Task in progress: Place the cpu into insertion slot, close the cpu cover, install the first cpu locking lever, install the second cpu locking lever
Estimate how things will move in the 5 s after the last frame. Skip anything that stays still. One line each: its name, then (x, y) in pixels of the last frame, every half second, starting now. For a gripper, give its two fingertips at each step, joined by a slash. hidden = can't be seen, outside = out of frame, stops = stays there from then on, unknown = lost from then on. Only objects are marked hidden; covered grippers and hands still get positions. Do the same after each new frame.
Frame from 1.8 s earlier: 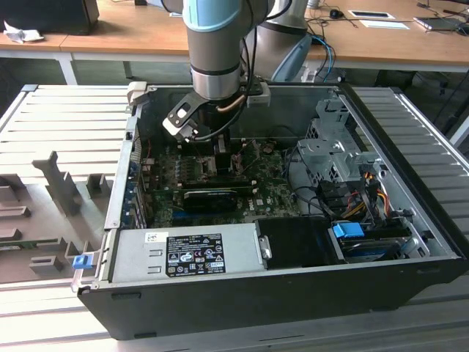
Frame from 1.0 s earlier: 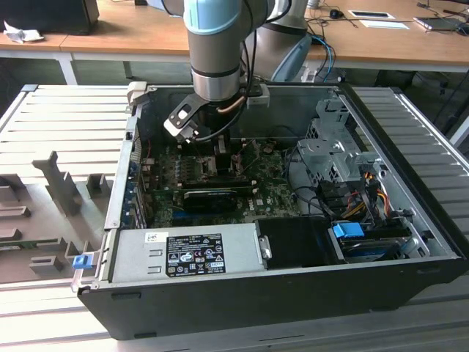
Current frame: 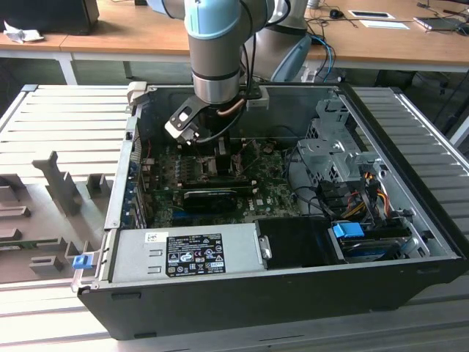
gripper: (226, 183)/(224, 168) (226, 183)/(224, 168) (226, 184)/(224, 166) (225, 173)/(225, 171) (225, 171)/(225, 171) (225, 170)/(225, 170) (226, 169)/(226, 168) (226, 166)/(226, 166) (226, 162)/(226, 162) (226, 162)/(226, 162) (227, 156)/(227, 156)

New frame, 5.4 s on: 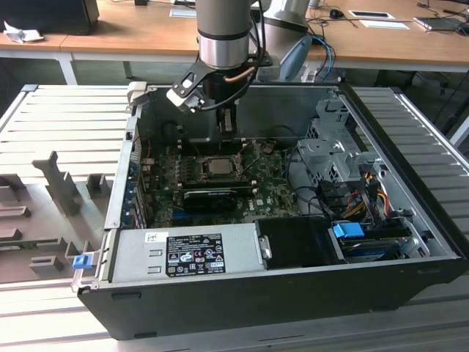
gripper: (229, 155)/(229, 155) (231, 155)/(230, 155) (231, 152)/(231, 152) (231, 151)/(231, 150) (231, 150)/(231, 150) (235, 150)/(235, 150) (240, 150)/(240, 149) (240, 149)/(240, 148) (243, 147)/(243, 147) (248, 147)/(248, 147) (252, 147)/(252, 147)

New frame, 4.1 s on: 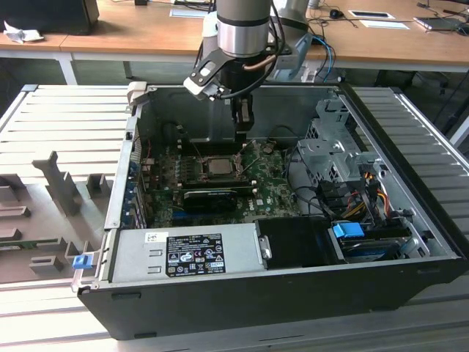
gripper: (243, 147)/(243, 147) (250, 147)/(250, 147) (253, 147)/(253, 147) (255, 147)/(255, 147) (258, 147)/(258, 147) (261, 147)/(261, 147) (265, 147)/(265, 147) (269, 150)/(269, 150) (272, 153)/(271, 153) stops

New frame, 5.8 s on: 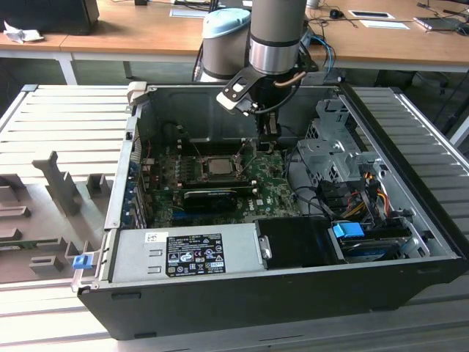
metal CPU socket cover: (246, 155) (240, 158) (234, 160) (228, 162) (223, 164) stops
gripper: (266, 155)/(266, 155) (263, 156)/(263, 155) (259, 156)/(259, 156) (255, 156)/(255, 156) (250, 157)/(250, 156) (244, 157)/(244, 157) (240, 160)/(240, 159) (233, 161)/(233, 161) (227, 162)/(227, 162) stops

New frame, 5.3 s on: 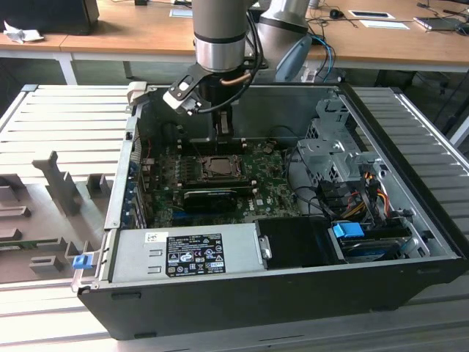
gripper: (225, 157)/(225, 157) (225, 146)/(225, 145) stops

